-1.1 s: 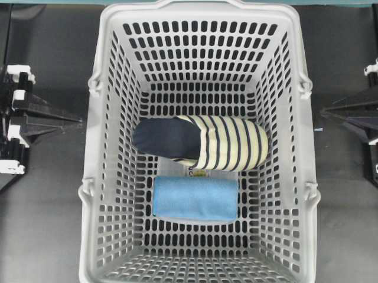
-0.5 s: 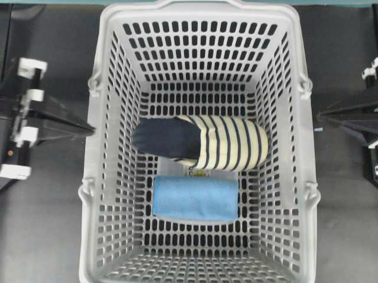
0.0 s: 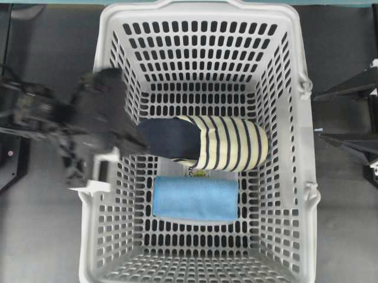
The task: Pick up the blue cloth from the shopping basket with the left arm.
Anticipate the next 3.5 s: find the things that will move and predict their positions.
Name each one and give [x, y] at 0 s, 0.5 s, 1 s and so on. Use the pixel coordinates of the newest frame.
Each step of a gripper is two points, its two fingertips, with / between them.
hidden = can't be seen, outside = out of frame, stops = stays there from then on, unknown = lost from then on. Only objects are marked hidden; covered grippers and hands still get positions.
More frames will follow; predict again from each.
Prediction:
blue cloth: [196, 199] [196, 199] [196, 199] [195, 196] [194, 190] [193, 185] stops
robot's left gripper: [160, 141]/[158, 152] [212, 164]/[203, 212] [217, 180]/[210, 222] [209, 193]/[207, 208] [224, 187]/[223, 197] [227, 179]/[225, 190] stops

